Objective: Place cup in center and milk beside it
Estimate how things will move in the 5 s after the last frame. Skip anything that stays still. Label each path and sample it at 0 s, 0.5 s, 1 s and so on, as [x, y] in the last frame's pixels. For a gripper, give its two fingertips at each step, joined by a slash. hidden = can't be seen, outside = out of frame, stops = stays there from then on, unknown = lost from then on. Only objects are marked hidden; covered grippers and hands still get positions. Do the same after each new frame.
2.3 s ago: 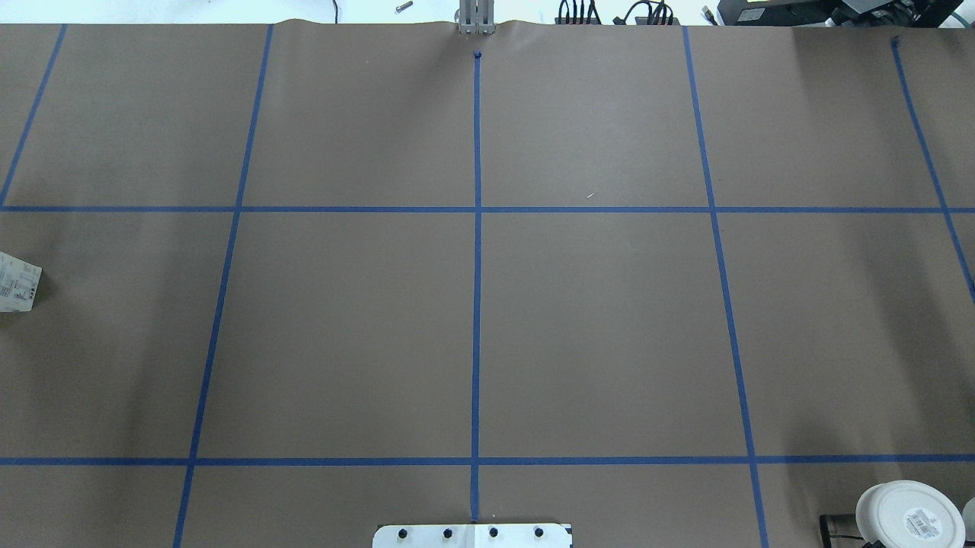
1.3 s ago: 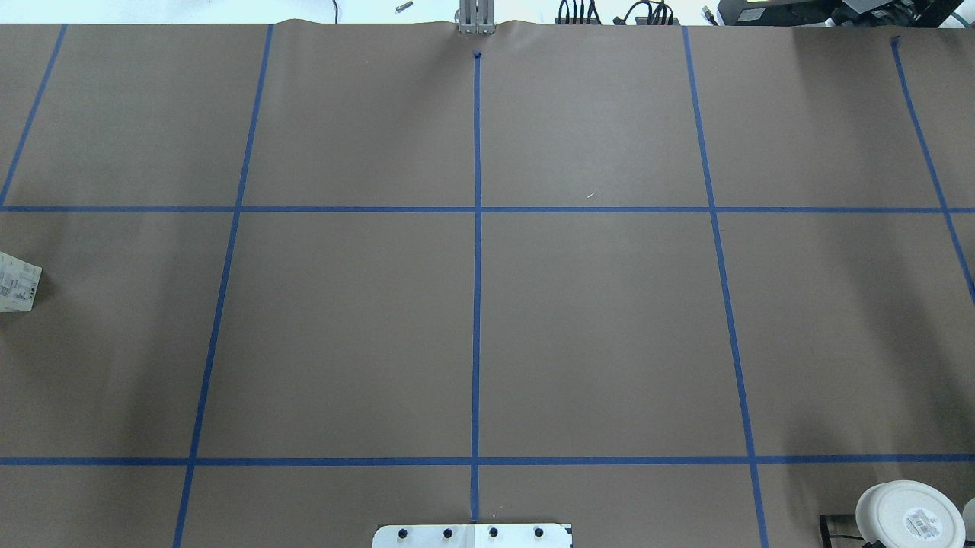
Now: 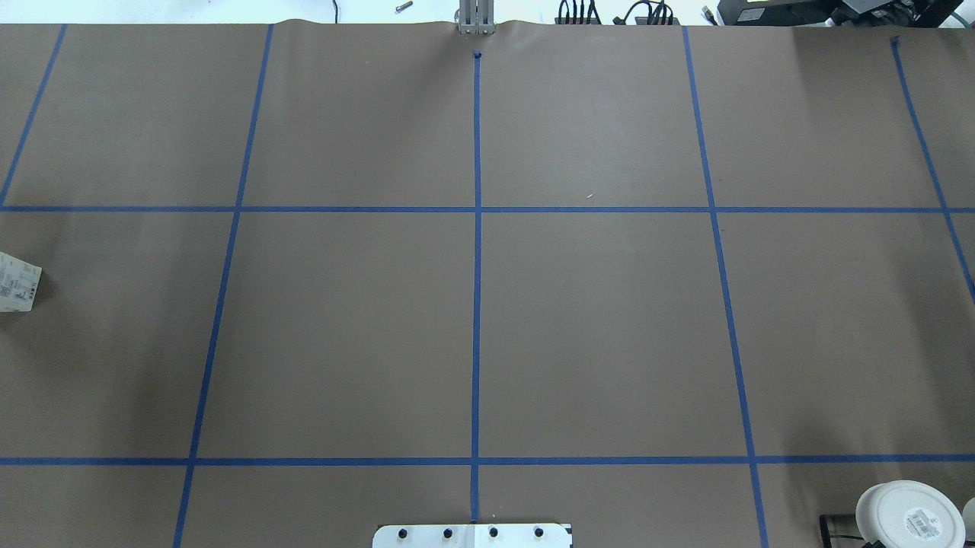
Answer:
white mug: hidden hidden hidden hidden [952, 217] [782, 182] [618, 189] [522, 260] [497, 297] hidden [472, 309]
robot's right gripper: outside outside outside outside [973, 203]/outside [812, 124]/[814, 124] [588, 166]/[590, 166] [492, 244]/[495, 244] [460, 291]/[462, 291] [444, 298]/[447, 298] [418, 282]/[463, 283]

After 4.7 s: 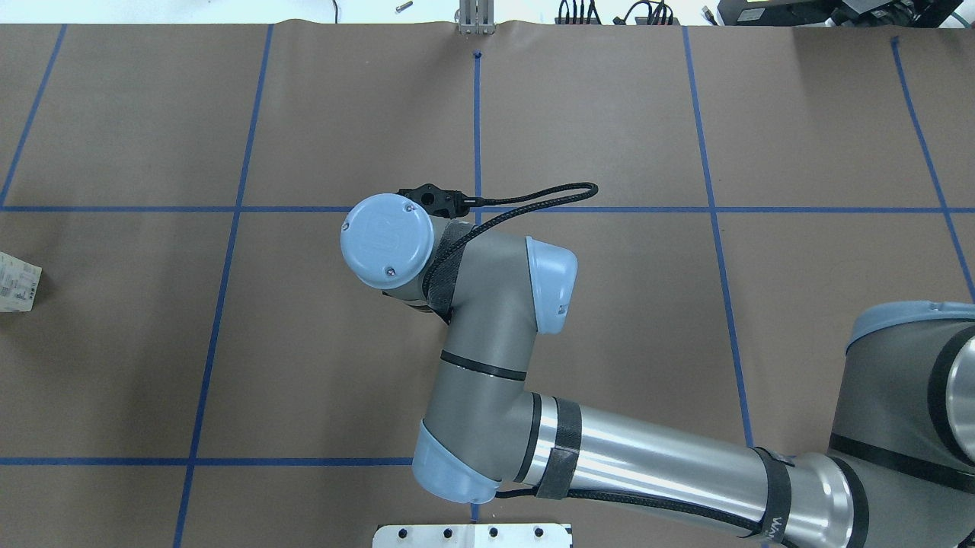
robot's right gripper: [440, 299]/[449, 299] [418, 256]/[474, 259] [530, 141]/[593, 135] [756, 127]/[813, 108] outside outside stops

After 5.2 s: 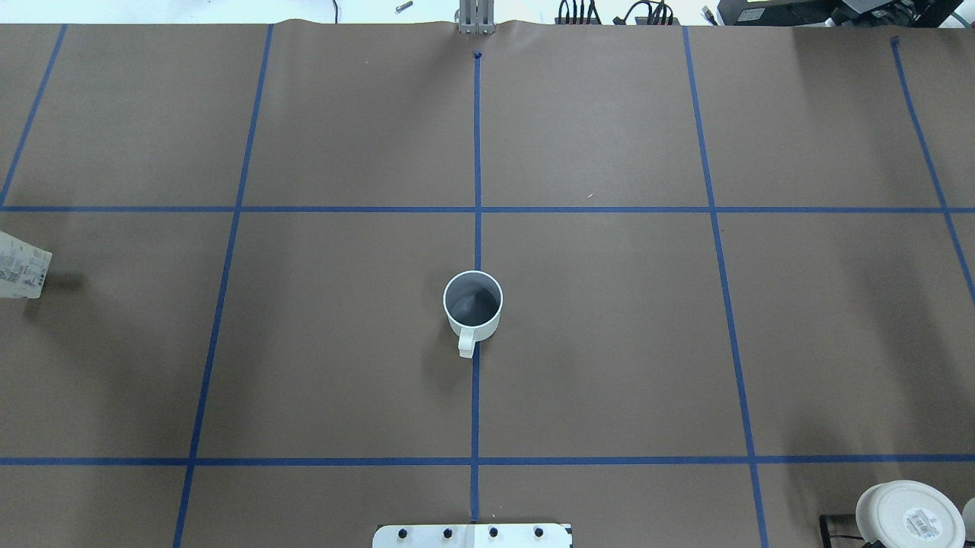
blue and white milk carton: [18, 265] [45, 212] [173, 215] [319, 290] [387, 342] [402, 346] [409, 345] stops
robot's left gripper: outside outside [163, 198]/[200, 194] [313, 280]/[351, 276] [354, 328]/[391, 326] [373, 335]/[409, 333] [359, 330]/[427, 326] [332, 279]/[406, 274] [203, 198]/[275, 213] outside/[35, 155] outside

